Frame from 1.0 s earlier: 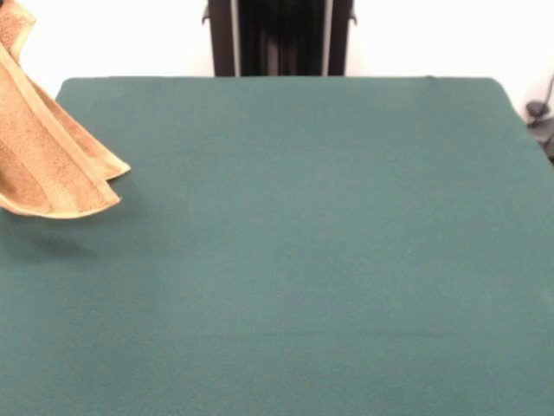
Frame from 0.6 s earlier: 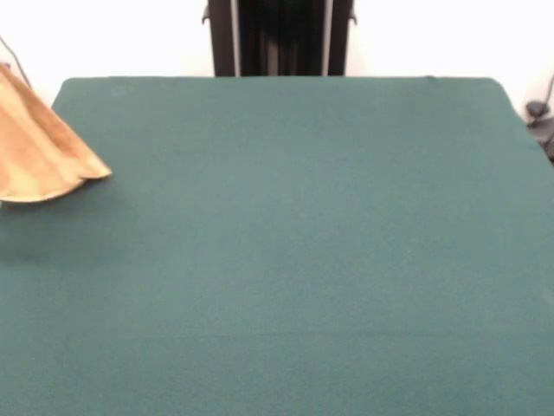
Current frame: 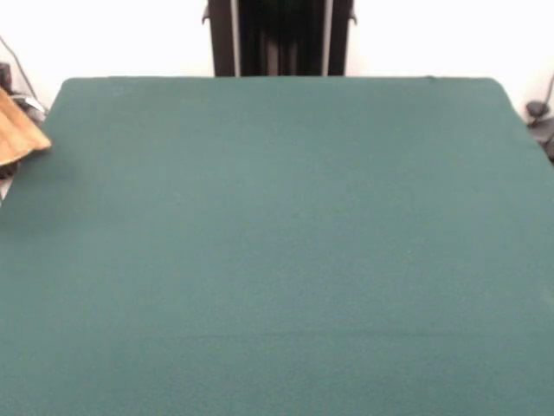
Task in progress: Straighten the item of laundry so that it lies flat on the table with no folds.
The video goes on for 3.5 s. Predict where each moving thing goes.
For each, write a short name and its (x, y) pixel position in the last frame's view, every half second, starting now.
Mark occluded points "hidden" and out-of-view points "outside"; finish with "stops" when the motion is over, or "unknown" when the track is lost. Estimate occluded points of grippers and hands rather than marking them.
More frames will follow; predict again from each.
orange towel: (16, 133) (14, 125) (21, 118) (36, 109) (76, 96) (83, 109) (84, 120) (88, 121)

